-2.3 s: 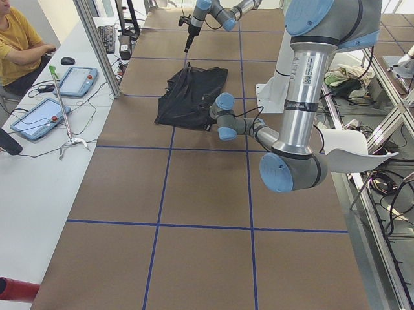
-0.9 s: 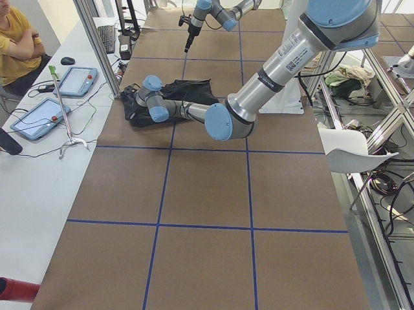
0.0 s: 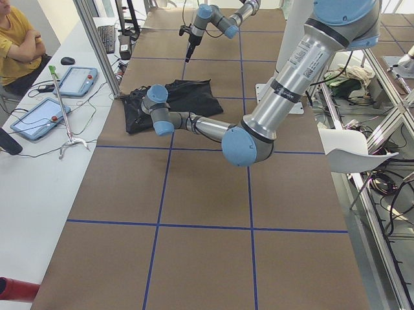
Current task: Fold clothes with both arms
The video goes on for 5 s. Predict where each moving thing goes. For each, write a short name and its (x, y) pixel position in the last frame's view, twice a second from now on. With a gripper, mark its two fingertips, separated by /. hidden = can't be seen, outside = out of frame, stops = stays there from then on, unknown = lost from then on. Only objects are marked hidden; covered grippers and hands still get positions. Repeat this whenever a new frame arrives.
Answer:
black garment: (169, 105) (169, 105) (169, 105) (169, 105) (169, 105) (169, 105) (171, 104) (174, 102) (179, 101) (186, 99) (186, 99)
robot's left gripper: (135, 126)/(145, 115) (143, 124)/(153, 112) (147, 126)/(158, 114) (150, 126)/(160, 114) (151, 127)/(162, 115) (151, 128)/(162, 116) (151, 128)/(162, 116) stops
robot's right gripper: (187, 61)/(190, 55) (188, 71)/(192, 66) (190, 76)/(195, 72) (194, 80)/(199, 77) (197, 83)/(201, 80) (198, 84)/(200, 80) (198, 82)/(198, 82) (198, 78)/(198, 78) (215, 79)/(215, 78) (221, 80)/(221, 80) (218, 75)/(218, 72)

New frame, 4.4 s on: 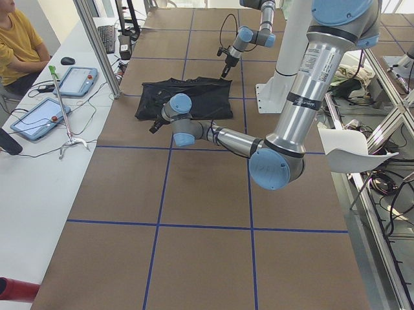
robot's left gripper: (152, 129)/(163, 117) (153, 130)/(163, 118) (153, 133)/(163, 120) (154, 135)/(164, 123) (155, 136)/(165, 123) (155, 137)/(165, 124) (155, 136)/(165, 124) (155, 136)/(165, 124) (158, 132)/(168, 119) (186, 120)/(192, 106) (221, 118)/(222, 102)
robot's right gripper: (220, 81)/(220, 81) (219, 76)/(219, 74) (213, 74)/(214, 68) (209, 85)/(209, 77) (209, 85)/(209, 84) (209, 84)/(209, 84) (212, 76)/(212, 76) (215, 75)/(215, 75) (207, 70)/(208, 65) (208, 61)/(209, 55) (213, 59)/(213, 53)

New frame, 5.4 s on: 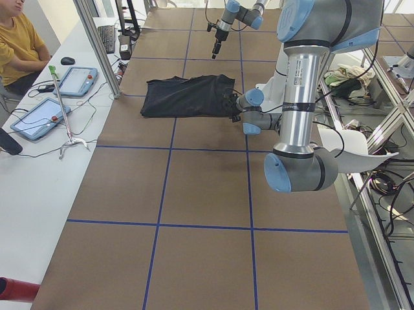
robot's left gripper: (230, 117)/(229, 103) (233, 115)/(231, 102) (234, 115)/(231, 102) (233, 114)/(231, 105) (233, 114)/(231, 106) (231, 111)/(231, 111) stops
robot's right gripper: (213, 58)/(213, 53) (213, 58)/(213, 53) (213, 58)/(213, 53) (213, 58)/(213, 53) (213, 58)/(213, 53) (213, 59)/(213, 54) (215, 64)/(217, 60) (219, 74)/(222, 70) (216, 79)/(220, 75) (216, 84)/(221, 79) (216, 85)/(220, 81)

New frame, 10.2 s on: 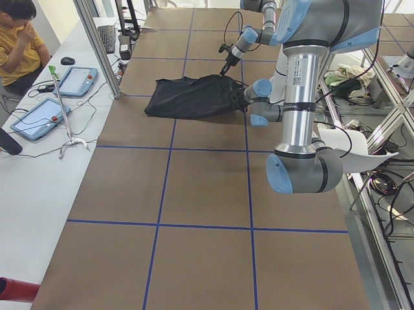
black garment: (195, 98) (207, 93) (208, 92) (200, 93) (194, 95) (191, 97) (190, 98) (189, 98) stops
robot's left gripper: (237, 103)/(237, 103) (249, 87)/(249, 87) (244, 80)/(244, 79) (220, 77)/(220, 77) (197, 79)/(197, 79) (178, 87)/(178, 86) (169, 97)/(169, 97) (163, 107)/(163, 104) (169, 108)/(172, 95) (175, 111)/(180, 97) (175, 111)/(181, 97)
robot's right gripper: (218, 78)/(219, 78) (232, 70)/(232, 70) (226, 65)/(226, 65) (209, 66)/(209, 65) (200, 69)/(200, 69) (196, 71)/(196, 71) (190, 75)/(191, 75) (185, 76)/(187, 74) (179, 70)/(184, 64) (187, 77)/(191, 70) (187, 90)/(191, 84)

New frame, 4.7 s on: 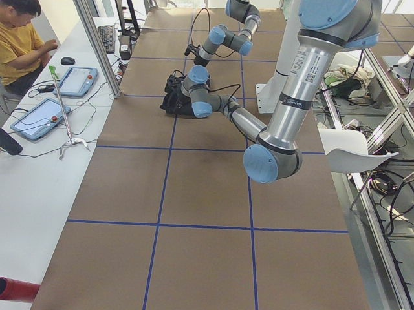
robot's left gripper: (175, 111)/(181, 97) (175, 111)/(181, 97) (175, 111)/(181, 97) (175, 111)/(181, 97) (175, 111)/(181, 97) (175, 111)/(181, 97) (176, 110)/(183, 98) (169, 121)/(180, 110) (165, 158)/(177, 144) (166, 199)/(177, 181) (186, 215)/(196, 193)
robot's right gripper: (188, 82)/(191, 75) (187, 93)/(190, 88) (189, 95)/(190, 93) (183, 89)/(183, 89) (165, 84)/(165, 84) (159, 78)/(160, 77) (172, 59)/(174, 54) (191, 31)/(190, 24) (202, 9)/(200, 3) (217, 4)/outside (221, 2)/outside

